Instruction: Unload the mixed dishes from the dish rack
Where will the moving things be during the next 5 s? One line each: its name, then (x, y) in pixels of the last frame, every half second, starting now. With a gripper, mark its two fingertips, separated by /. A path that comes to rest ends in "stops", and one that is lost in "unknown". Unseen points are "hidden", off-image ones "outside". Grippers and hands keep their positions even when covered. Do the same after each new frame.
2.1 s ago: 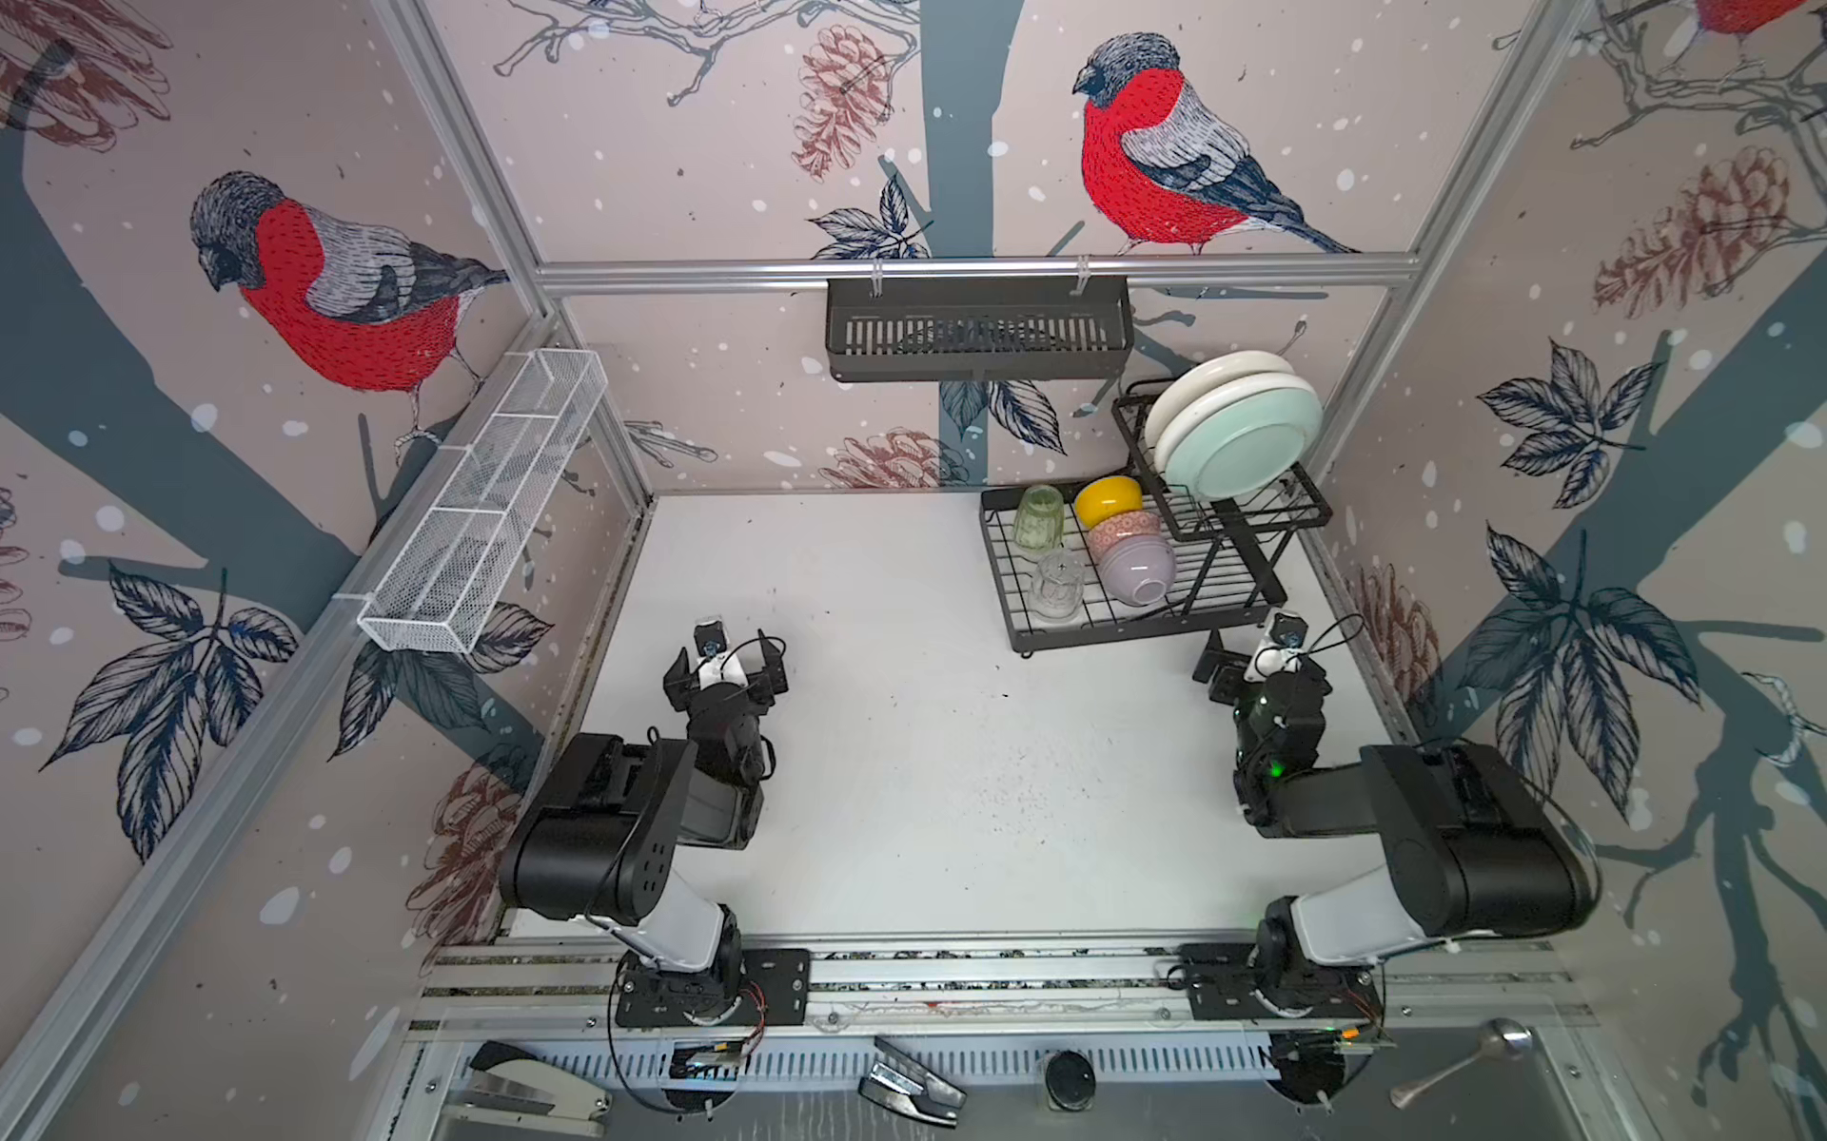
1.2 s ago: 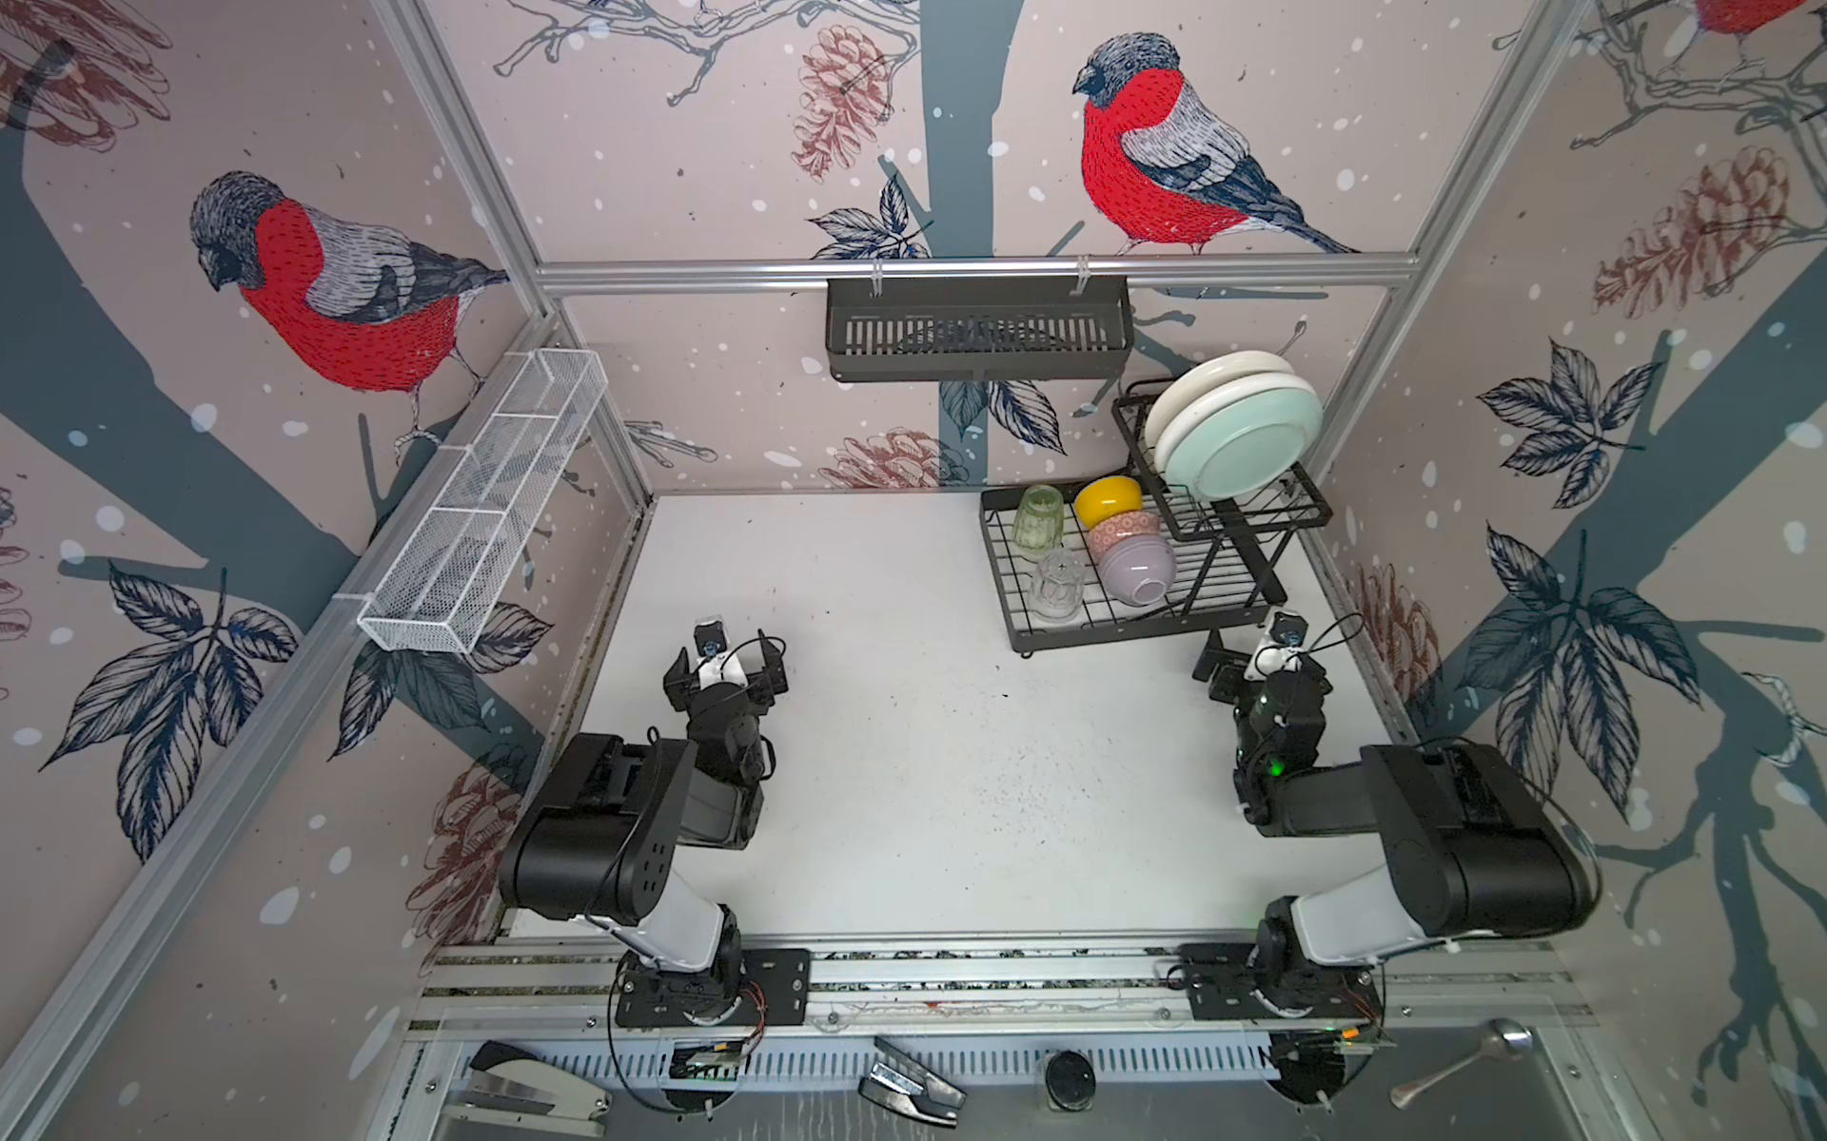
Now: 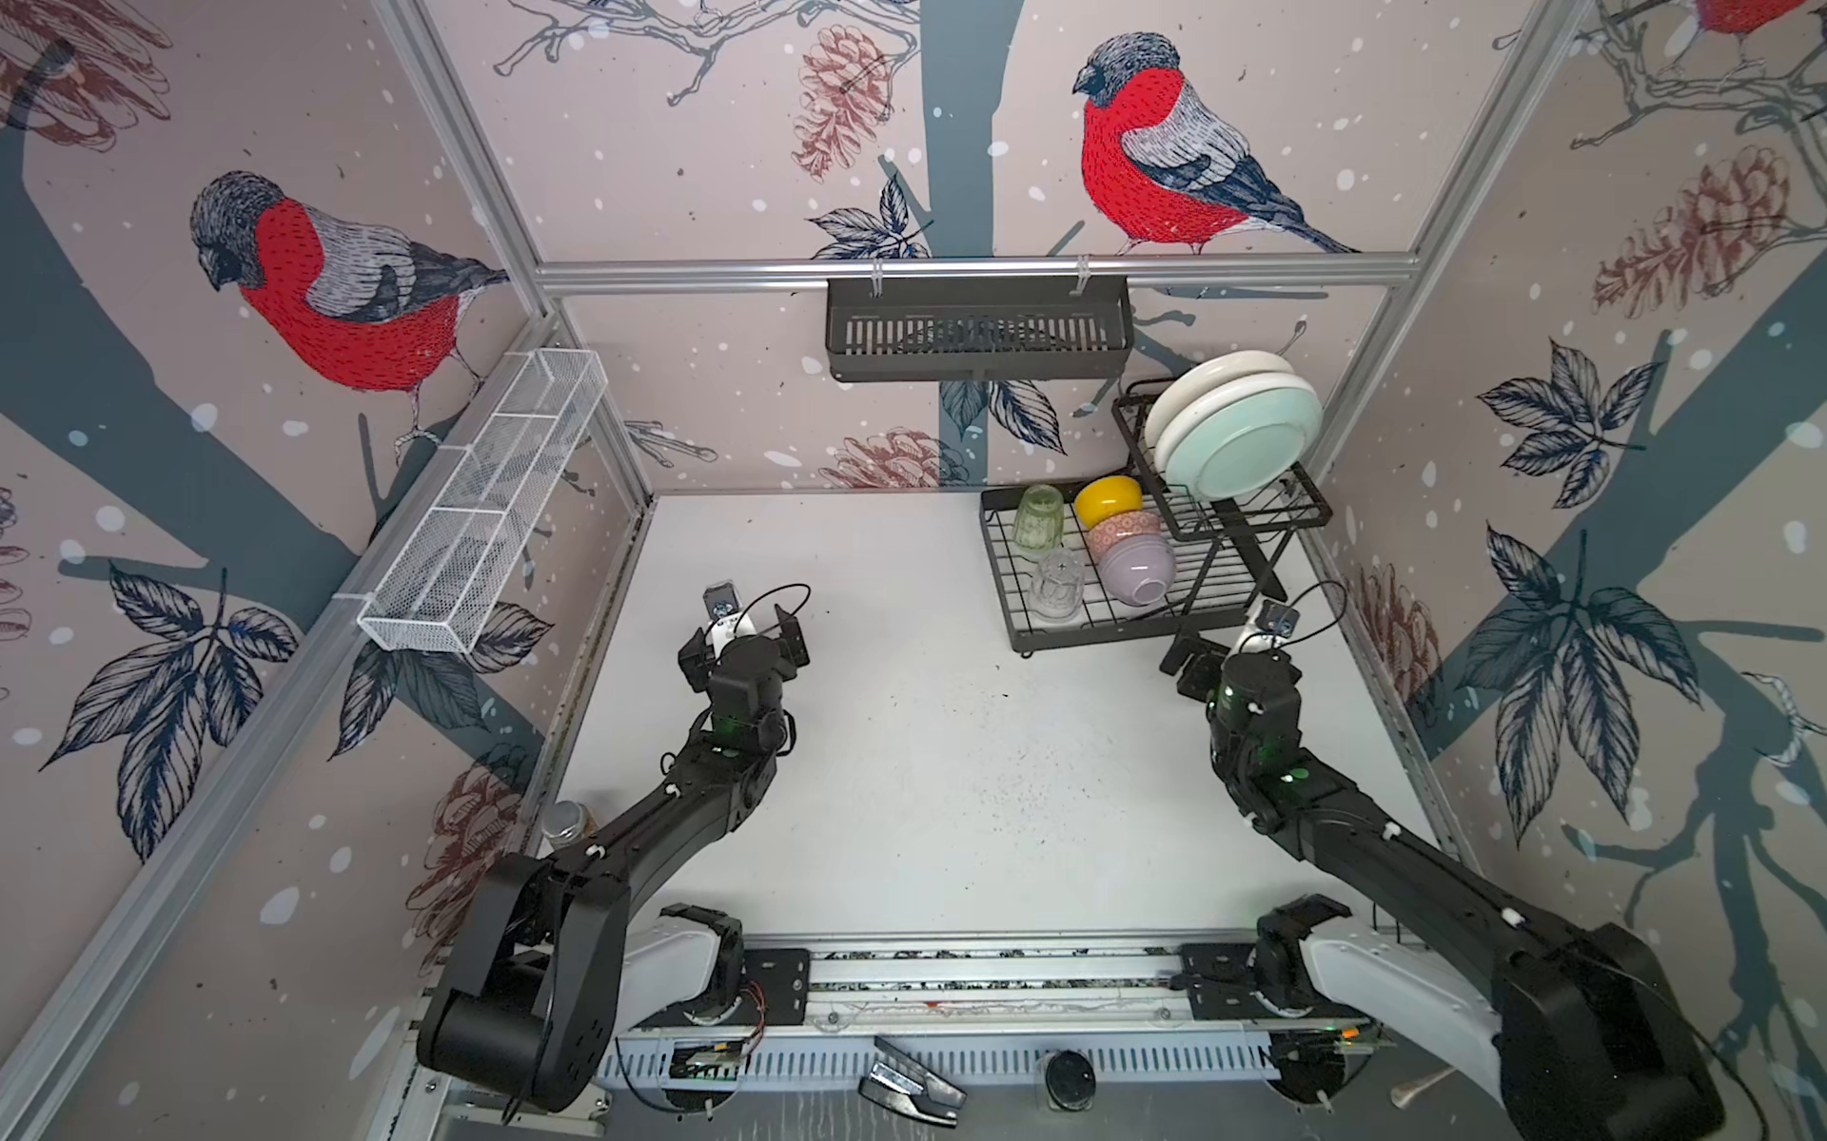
black two-tier dish rack: (1148, 533) (1148, 533) (1148, 533) (1148, 533) (1148, 533) (1148, 533) (1143, 536) (1114, 551) (1073, 568) (1031, 588) (1019, 595)
clear glass: (1056, 585) (1056, 585) (1056, 585) (1056, 585) (1057, 585) (1059, 588) (1056, 595) (1035, 624) (1005, 659) (985, 690) (987, 697)
green glass: (1039, 519) (1039, 519) (1039, 519) (1039, 519) (1038, 520) (1036, 523) (1030, 530) (1002, 558) (959, 590) (922, 630) (915, 643)
yellow bowl: (1108, 505) (1108, 505) (1108, 505) (1108, 505) (1107, 505) (1104, 505) (1098, 511) (1068, 528) (1025, 551) (976, 576) (961, 585)
pink patterned bowl: (1125, 536) (1125, 536) (1125, 536) (1125, 536) (1124, 536) (1121, 537) (1116, 543) (1091, 562) (1051, 585) (1011, 605) (1002, 610)
lilac bowl: (1136, 568) (1136, 568) (1136, 568) (1136, 568) (1137, 568) (1139, 568) (1136, 574) (1113, 594) (1076, 616) (1048, 633) (1040, 633)
cream plate: (1216, 411) (1216, 411) (1216, 411) (1216, 411) (1216, 410) (1216, 408) (1209, 411) (1176, 425) (1125, 439) (1065, 454) (1048, 457)
white plate: (1233, 428) (1233, 428) (1233, 428) (1233, 428) (1233, 428) (1233, 428) (1229, 431) (1196, 445) (1148, 459) (1096, 471) (1081, 473)
mint green plate: (1245, 445) (1245, 445) (1245, 445) (1245, 445) (1245, 444) (1244, 442) (1238, 445) (1208, 458) (1159, 471) (1110, 482) (1097, 482)
robot's left gripper: (703, 631)/(775, 610) (740, 670)/(811, 652) (765, 680)/(834, 668) stops
robot's right gripper: (1183, 621)/(1257, 647) (1110, 678)/(1167, 706) (1074, 622)/(1119, 655) (1073, 621)/(1102, 646) (1085, 624)/(1100, 643) (1092, 634)/(1101, 650) (1091, 641)/(1100, 657) (1077, 668)/(1088, 683) (1049, 698)/(1063, 710) (1037, 720)/(1055, 726) (1035, 730)/(1059, 736)

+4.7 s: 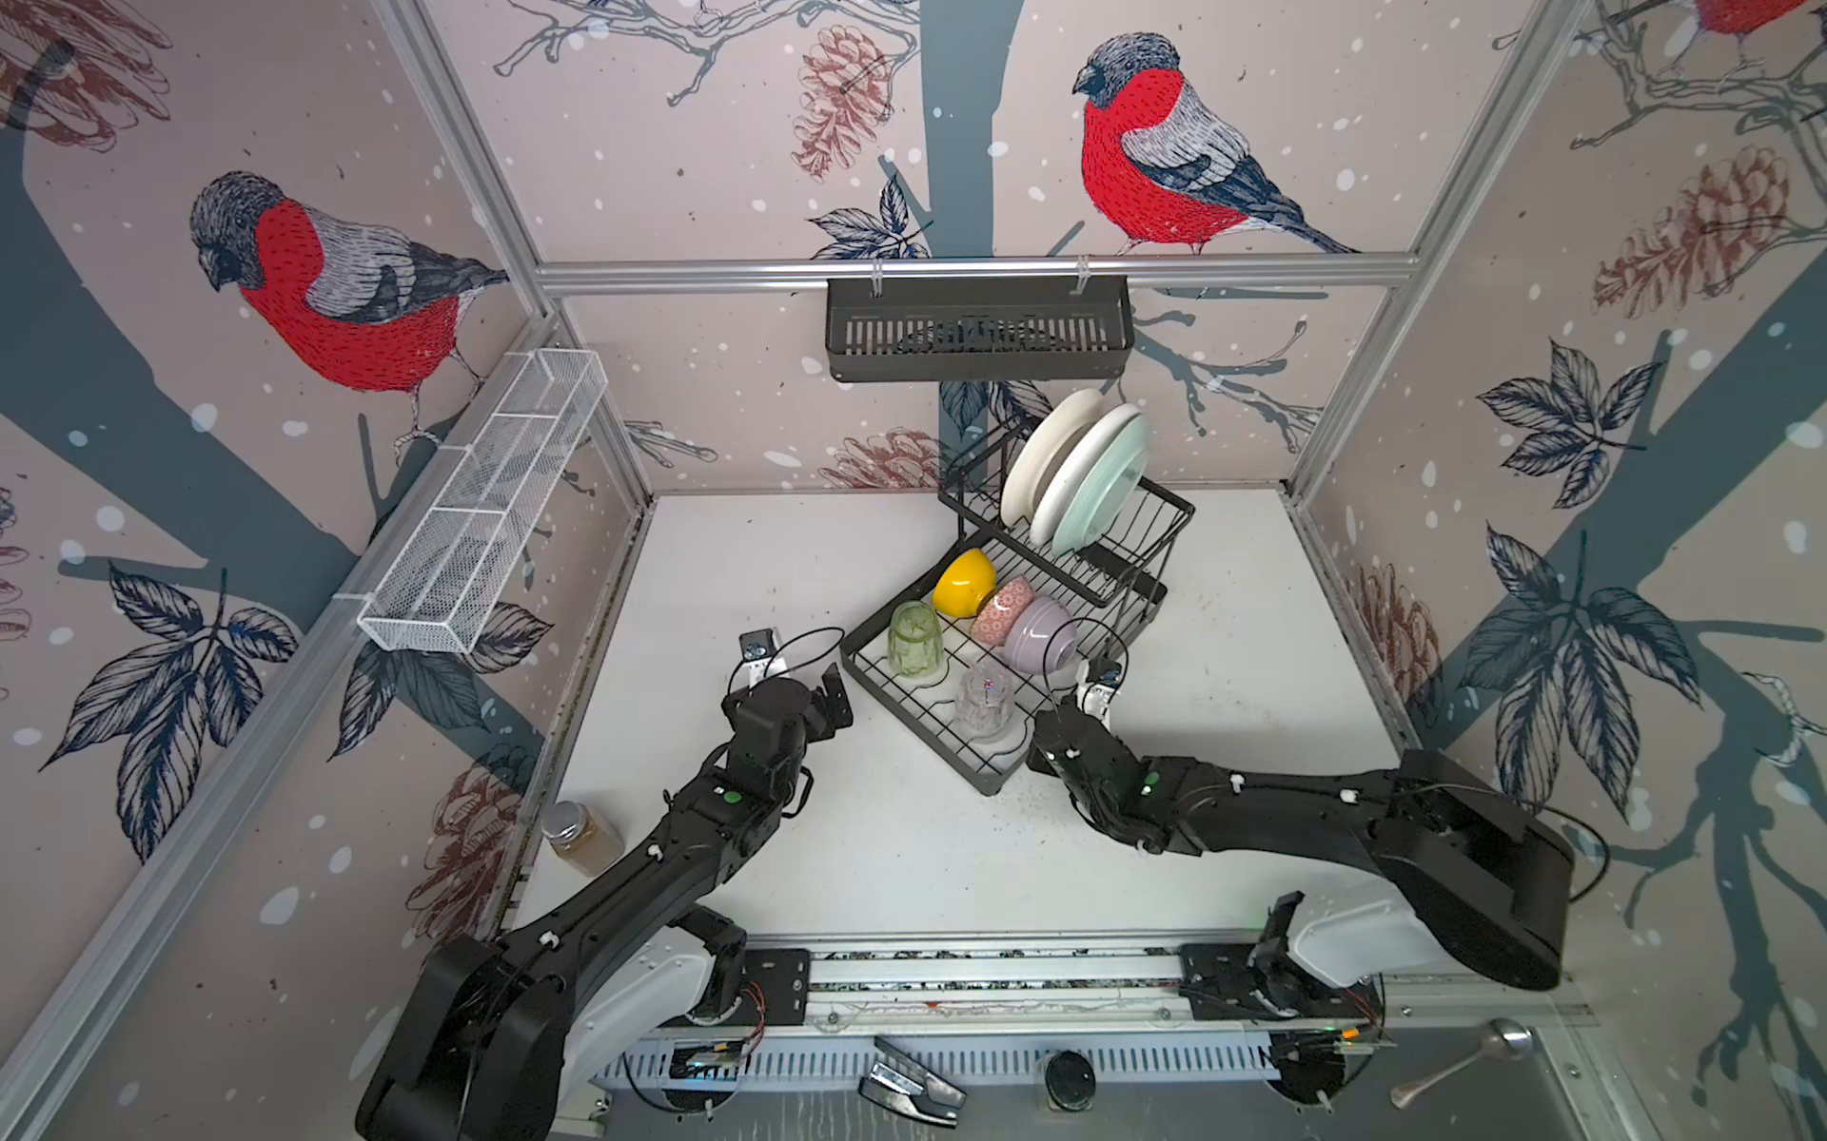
black two-tier dish rack: (1022, 596) (1016, 595) (1011, 593) (988, 586) (988, 585) (989, 586) (982, 596) (982, 605) (992, 609) (1004, 612) (1011, 613)
clear glass: (985, 699) (989, 696) (993, 693) (990, 684) (1000, 679) (1003, 684) (999, 699) (1005, 710) (1022, 714) (1040, 717) (1048, 719)
green glass: (916, 642) (913, 643) (911, 645) (903, 648) (908, 646) (909, 653) (902, 667) (908, 682) (921, 691) (937, 701) (945, 705)
yellow bowl: (965, 585) (959, 585) (954, 585) (935, 582) (935, 579) (935, 584) (928, 596) (928, 608) (937, 615) (947, 624) (951, 628)
lilac bowl: (1042, 636) (1039, 630) (1036, 625) (1022, 611) (1025, 603) (1024, 605) (1016, 619) (1019, 628) (1029, 629) (1039, 632) (1045, 633)
cream plate: (1053, 459) (1045, 455) (1036, 451) (1005, 440) (1002, 436) (999, 440) (991, 448) (991, 459) (996, 463) stops
white plate: (1085, 476) (1078, 471) (1070, 465) (1042, 450) (1041, 443) (1037, 446) (1031, 456) (1031, 465) (1036, 467) stops
mint green plate: (1099, 485) (1095, 479) (1091, 474) (1062, 455) (1061, 449) (1059, 451) (1051, 462) (1053, 468) (1061, 470) stops
robot's right gripper: (1039, 727)/(1057, 731) (1025, 735)/(1053, 742) (1046, 720)/(1059, 728) (1048, 701)/(1061, 704) (1061, 683)/(1073, 684) (1058, 686)/(1070, 686) (1055, 701)/(1066, 701) (1068, 706)/(1077, 707) (1080, 704)/(1088, 705) (1104, 714)/(1118, 714) (1078, 727)/(1129, 727)

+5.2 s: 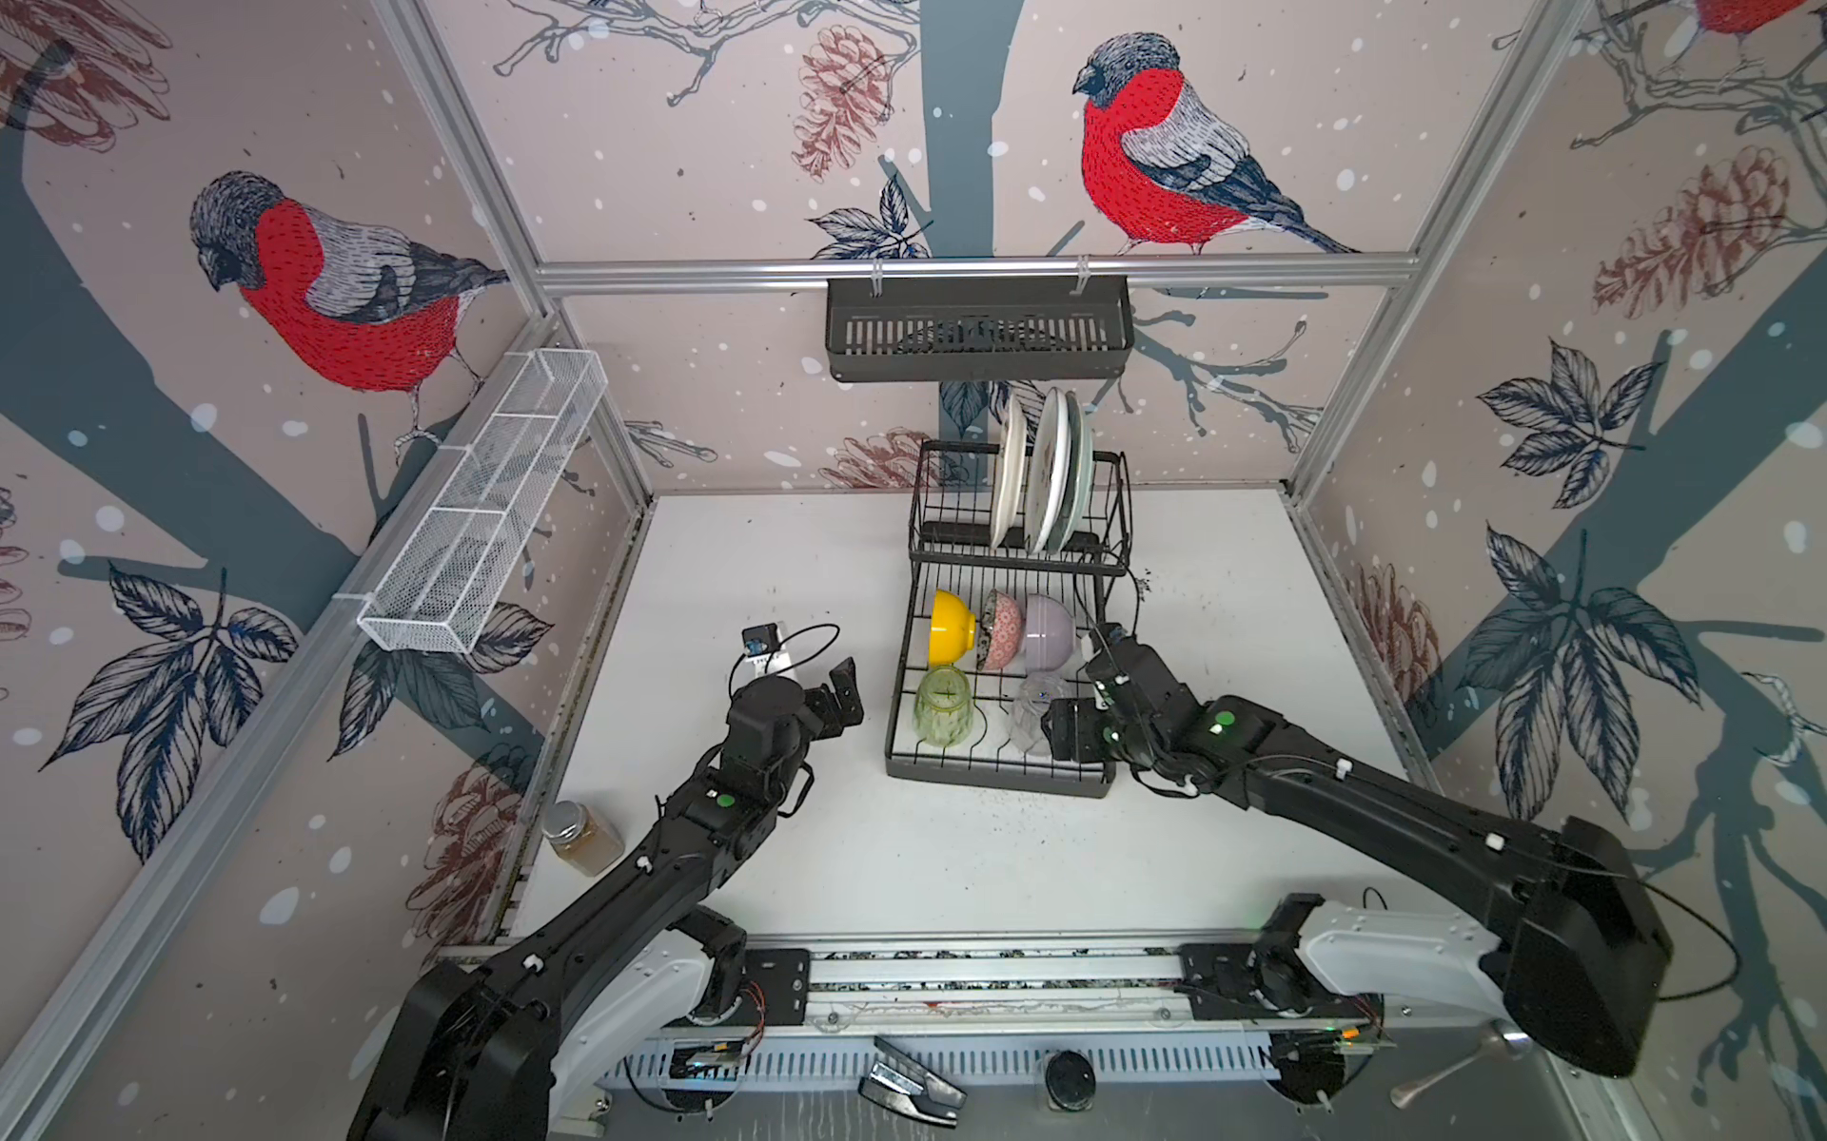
clear glass: (1048, 719) (1048, 719) (1048, 719) (1048, 719) (1048, 719) (1048, 718) (1048, 710) (1048, 704) (1057, 702) (1054, 694) (1041, 676)
robot's left gripper: (783, 675)/(850, 663) (788, 675)/(855, 664) (787, 675)/(854, 664) (787, 675)/(854, 664) (785, 674)/(852, 662) (785, 674)/(852, 662) (785, 674)/(852, 662) (789, 676)/(857, 665) (792, 672)/(858, 662) (820, 657)/(881, 651) (881, 661)/(920, 656)
robot's right gripper: (1042, 723)/(1101, 720) (1023, 724)/(1083, 721) (1026, 698)/(1088, 702) (1023, 704)/(1081, 710) (1018, 691)/(1086, 700) (1024, 673)/(1092, 684) (1022, 675)/(1083, 684) (1029, 679)/(1080, 688) (1049, 677)/(1098, 690) (1054, 665)/(1096, 683) (1043, 646)/(1077, 666)

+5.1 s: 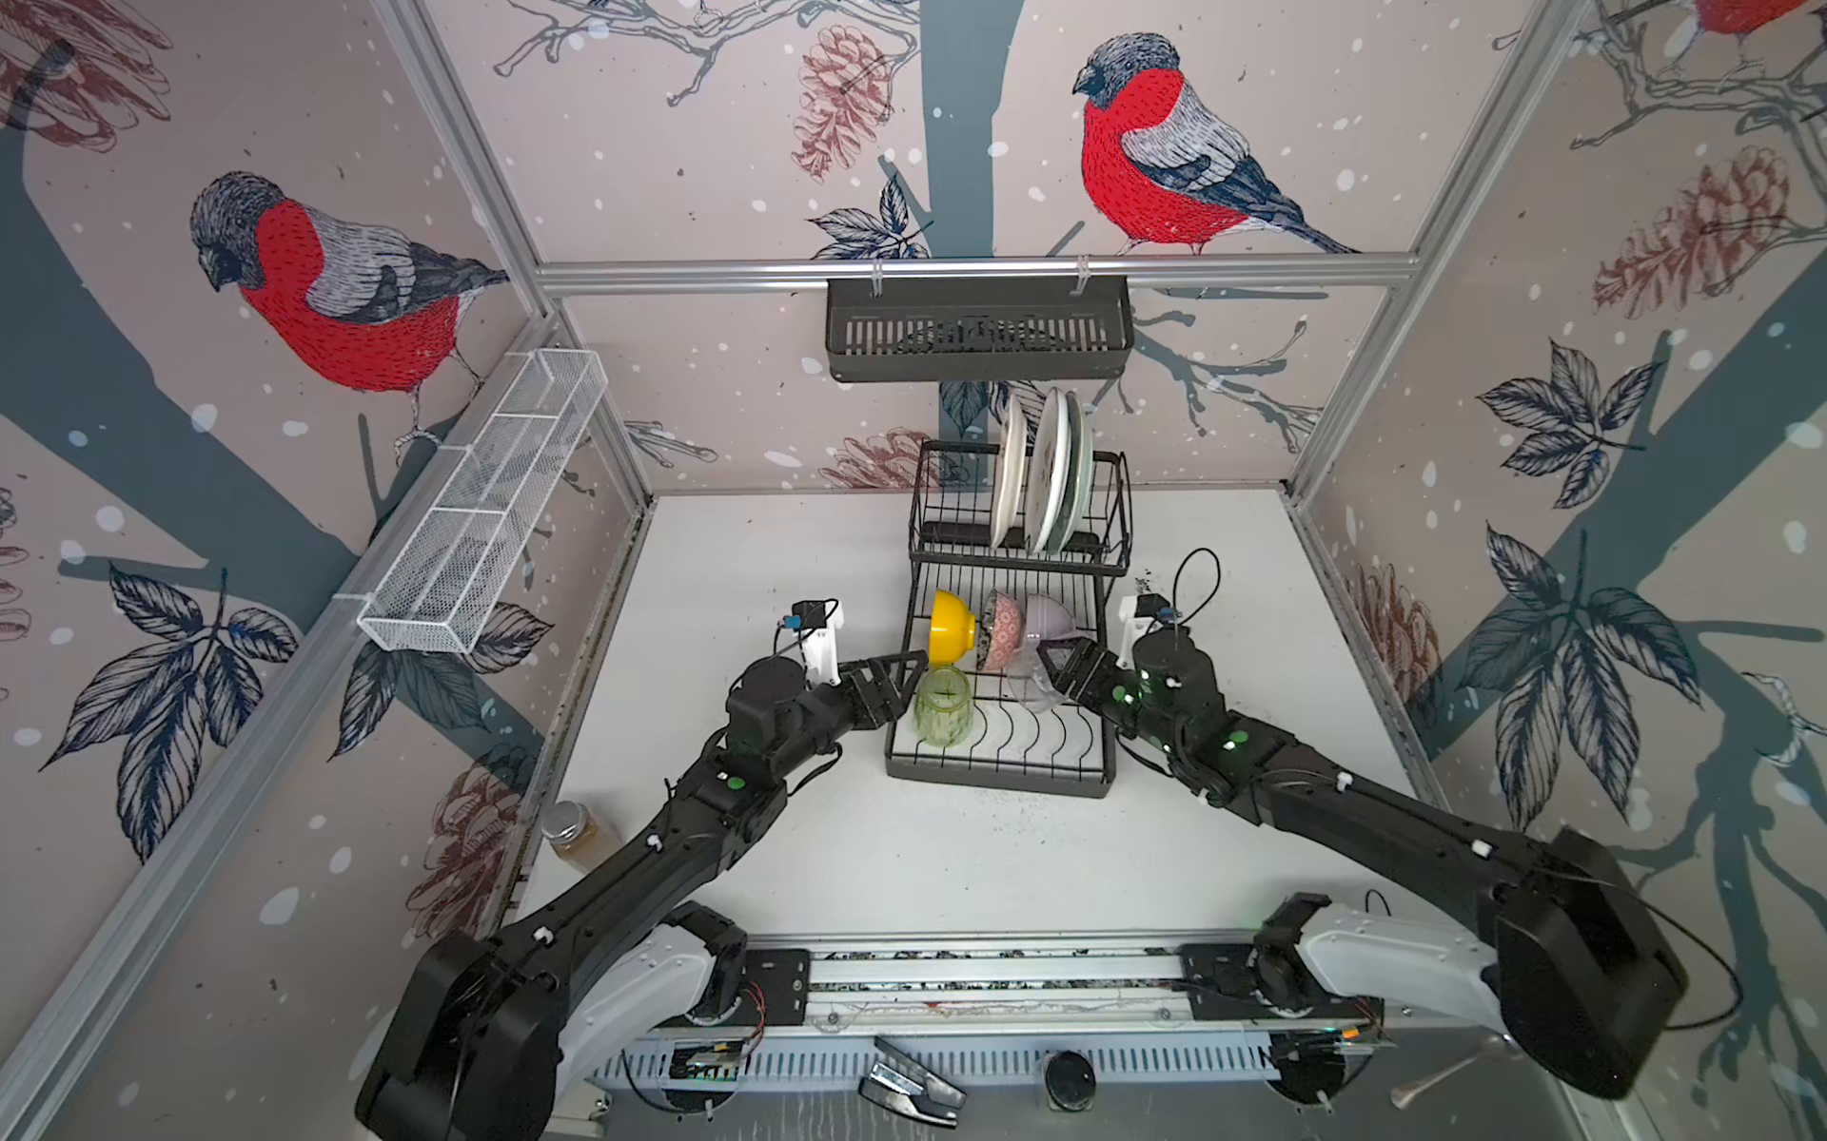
clear glass: (1039, 673) (1031, 662) (1025, 658) (1013, 652) (999, 645) (975, 643) (939, 639) (802, 628) (788, 619) stops
robot's left gripper: (890, 662)/(925, 657) (949, 664)/(973, 662) (991, 668)/(1003, 665) (1002, 666)/(1007, 663) (1005, 658)/(1006, 657) (978, 653)/(981, 653) (939, 649)/(942, 648) (821, 630)/(825, 629) (786, 620)/(791, 619) (792, 597)/(797, 596) (803, 599)/(807, 598)
robot's right gripper: (1041, 645)/(1074, 665) (1035, 639)/(1063, 658) (1033, 636)/(1057, 655) (1015, 633)/(1038, 651) (1007, 618)/(1027, 640) (984, 632)/(1019, 655) (986, 616)/(1033, 635) (1012, 599)/(1060, 616) (1030, 581)/(1079, 593) (1051, 566)/(1099, 587) (1062, 566)/(1108, 589)

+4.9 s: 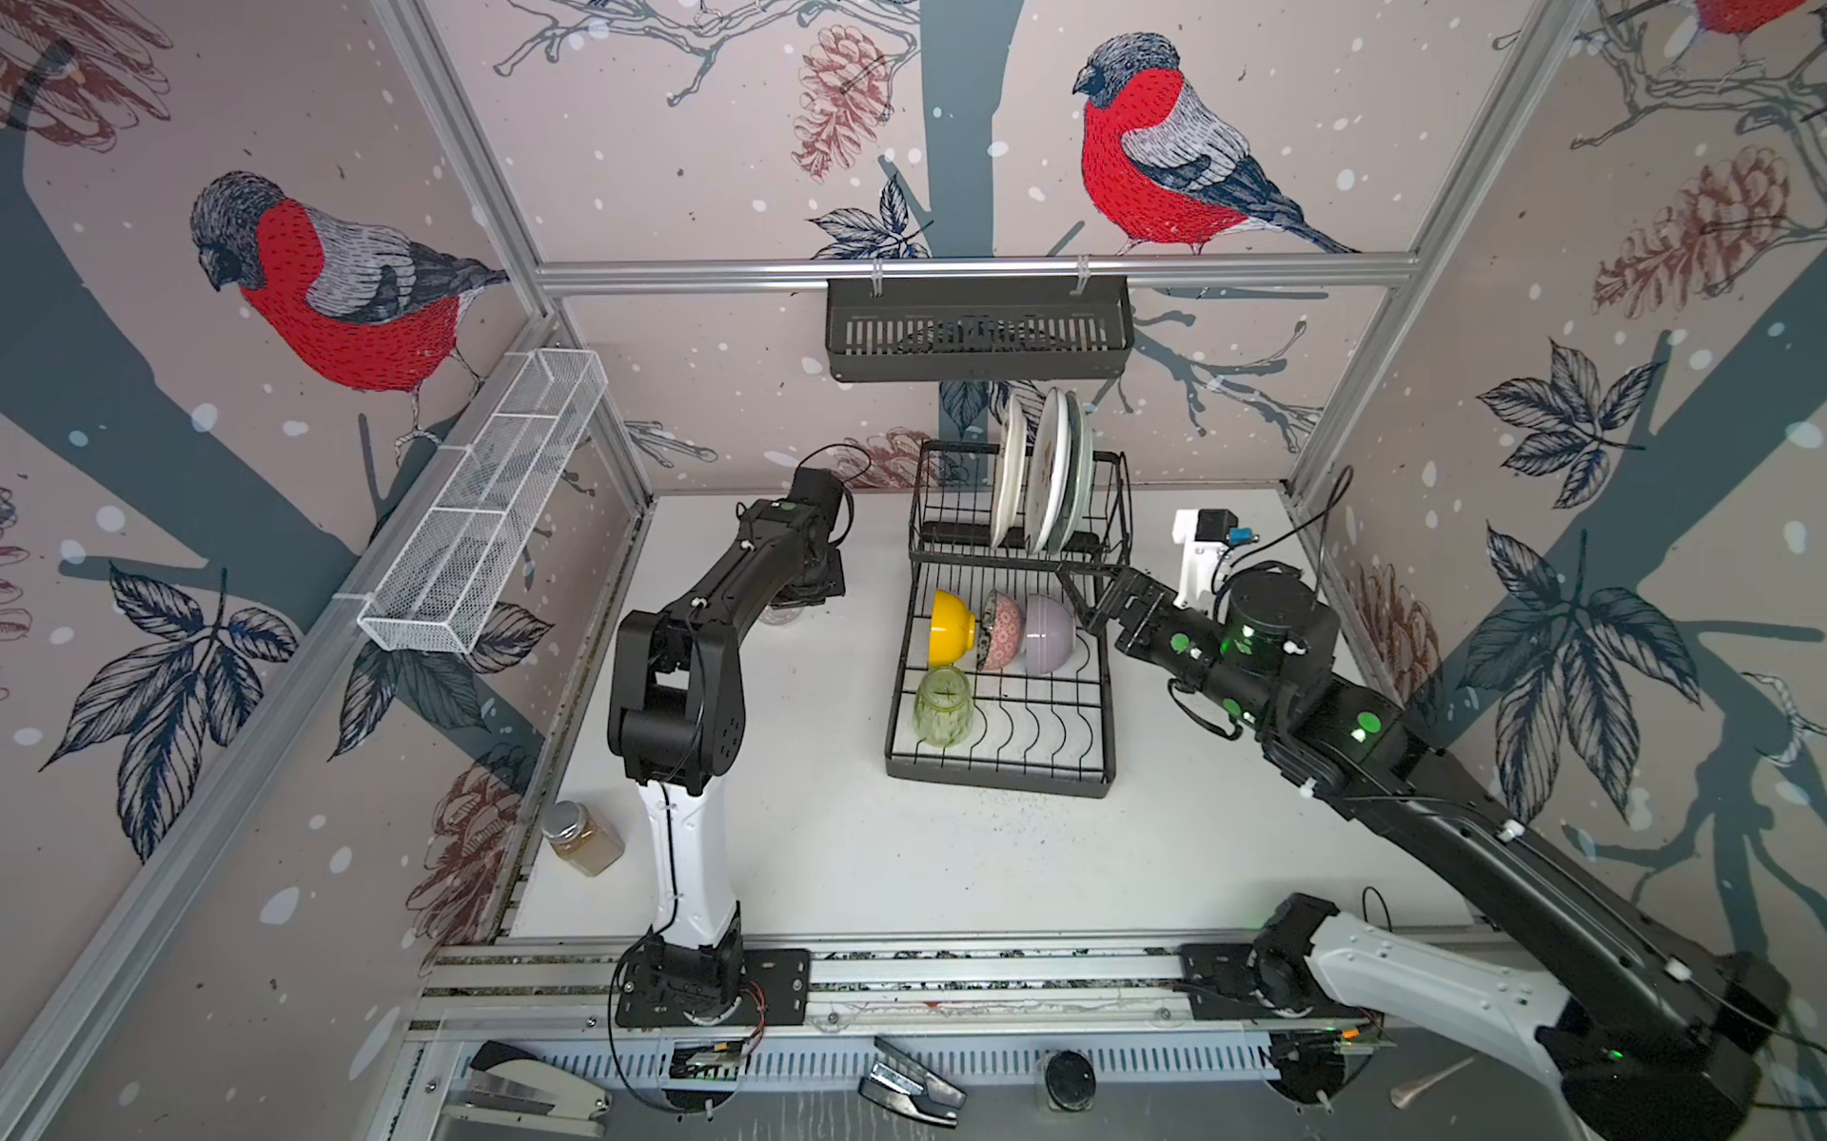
robot's left gripper: (803, 597)/(808, 596) (801, 599)/(806, 598) (783, 597)/(813, 594) (760, 594)/(824, 588) (754, 589)/(821, 582) (770, 604)/(841, 596) (779, 643)/(850, 630) stops
robot's right gripper: (1061, 566)/(1107, 588) (1064, 562)/(1108, 588) (1066, 556)/(1108, 584) (1076, 553)/(1116, 584) (1089, 582)/(1135, 615) (1095, 630)/(1148, 654) (1039, 681)/(1099, 686) (954, 700)/(1018, 693) (913, 696)/(979, 688) stops

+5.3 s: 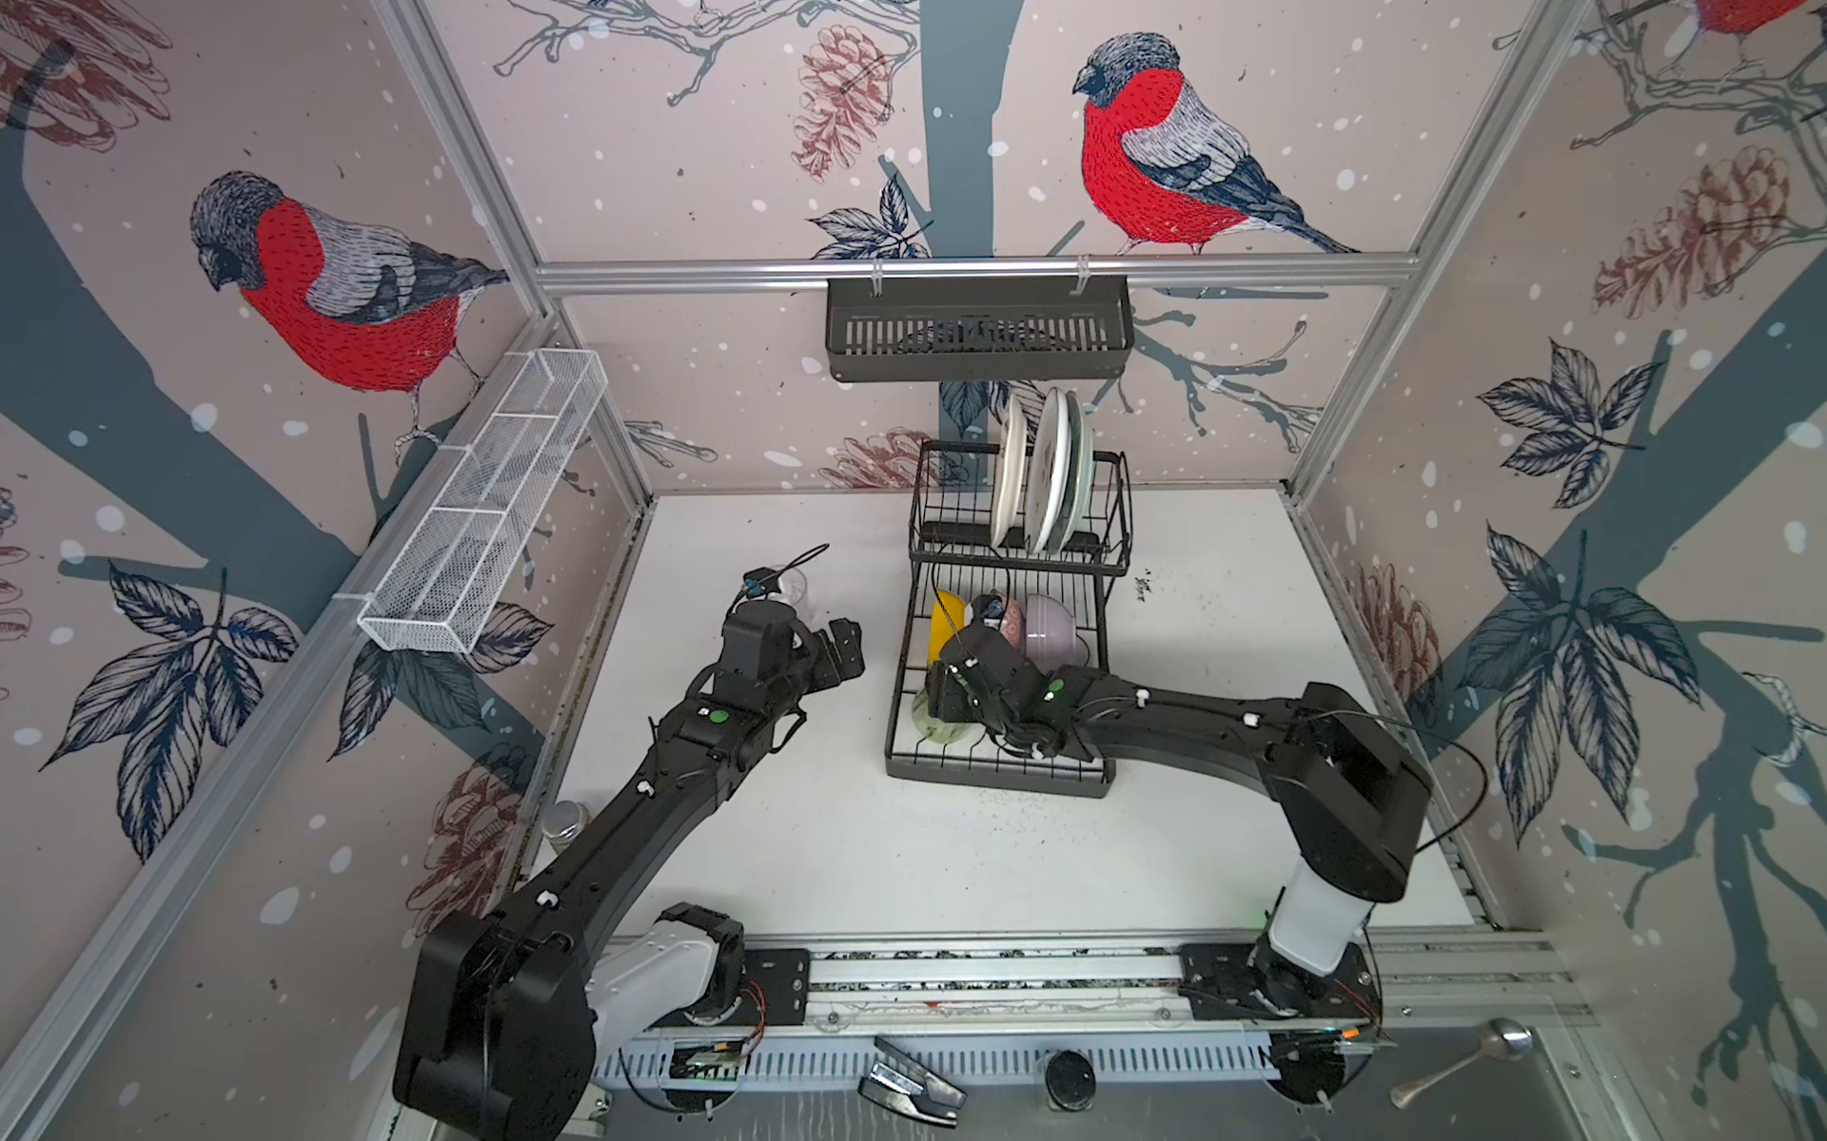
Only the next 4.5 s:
green glass: (945, 705) (951, 700) (958, 696) (962, 687) (959, 669) (952, 659) (948, 652) (942, 649) stops
robot's left gripper: (793, 647)/(857, 629) (808, 655)/(869, 637) (819, 656)/(878, 640) (847, 672)/(900, 659) (875, 670)/(913, 656) (896, 668)/(921, 655) (910, 661)/(929, 648) (923, 655)/(934, 642) stops
robot's right gripper: (929, 681)/(976, 682) (933, 680)/(978, 685) (951, 666)/(994, 675) (960, 645)/(1001, 659) (958, 628)/(996, 644) (956, 619)/(991, 636) (953, 613)/(987, 629) (946, 607)/(978, 623) stops

